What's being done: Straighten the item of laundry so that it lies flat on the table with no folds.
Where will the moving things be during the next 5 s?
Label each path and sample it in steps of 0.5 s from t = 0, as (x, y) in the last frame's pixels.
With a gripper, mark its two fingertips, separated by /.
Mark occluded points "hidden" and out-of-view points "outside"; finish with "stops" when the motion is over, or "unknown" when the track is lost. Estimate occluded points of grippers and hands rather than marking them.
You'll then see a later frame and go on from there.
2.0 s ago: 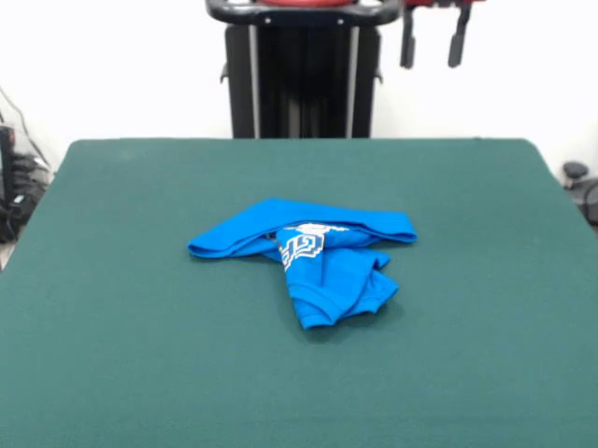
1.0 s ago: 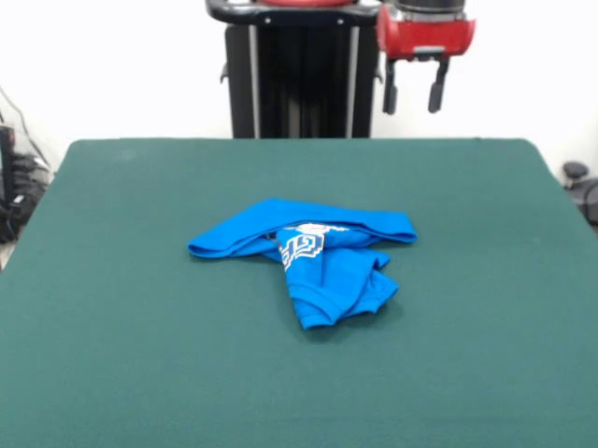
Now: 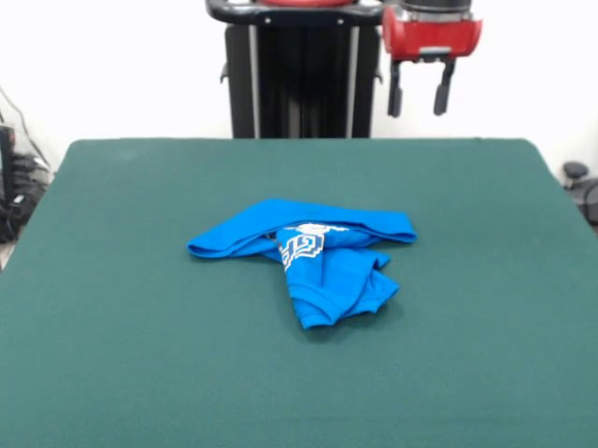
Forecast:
gripper: (435, 114)/(402, 115) (433, 119)/(400, 120) (429, 122)/(396, 123) (420, 121)/(388, 122) (406, 114)/(373, 111) (385, 125)/(354, 117) (361, 145)/(335, 132) (344, 159)/(324, 144) (350, 157)/(330, 142) (344, 154)/(325, 139) (315, 164)/(298, 148)

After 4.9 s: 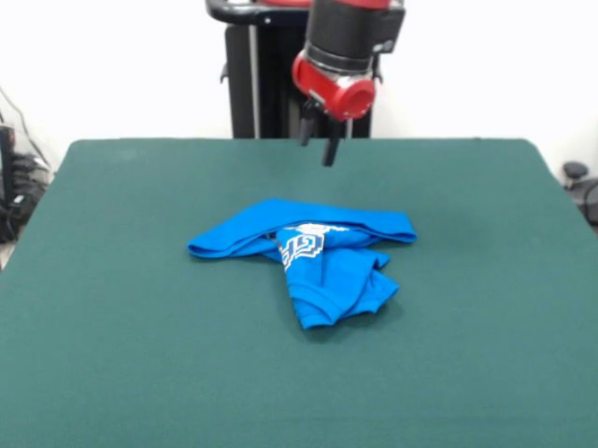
gripper: (322, 161)/(305, 146) (307, 173)/(291, 157) (309, 176)/(293, 160) (312, 182)/(296, 166) (320, 194)/(300, 179) (321, 213)/(300, 197) (327, 224)/(305, 208) (320, 224)/(298, 208) (341, 212)/(322, 195) (340, 215)/(324, 198) (306, 221)/(293, 203)

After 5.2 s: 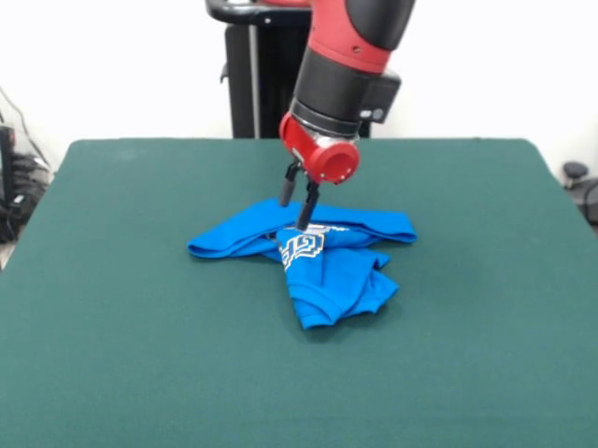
blue printed T-shirt: (312, 252) (312, 253) (311, 253) (310, 252) (311, 252) (308, 248) (303, 241) (301, 239) (302, 241) (303, 242) (307, 246)
gripper: (293, 224)/(281, 207) (309, 231)/(296, 213) (301, 240)/(290, 221) (305, 240)/(293, 222) (312, 237)/(299, 219) (310, 224)/(296, 206) (282, 219)/(268, 202) (285, 229)/(271, 211) (287, 232)/(272, 214) (288, 232)/(274, 215) (300, 232)/(284, 215)

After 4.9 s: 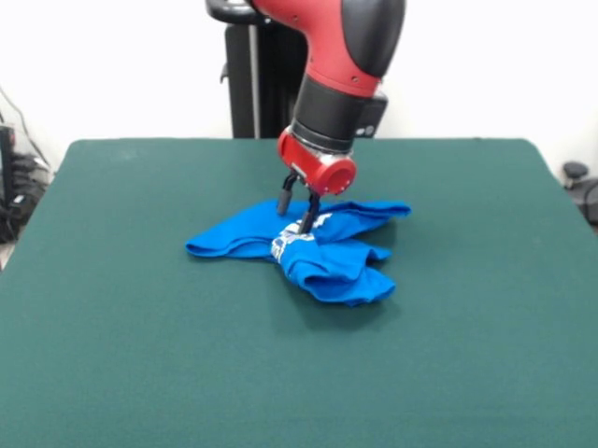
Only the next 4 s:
blue printed T-shirt: (306, 245) (312, 249) (312, 250) (312, 251) (315, 259) (318, 267) stops
gripper: (296, 232)/(281, 215) (322, 232)/(303, 216) (328, 237)/(308, 221) (331, 245)/(310, 229) (337, 253)/(316, 237) (341, 261)/(319, 244) (343, 262)/(320, 245) (347, 255)/(325, 238) (378, 237)/(353, 221)

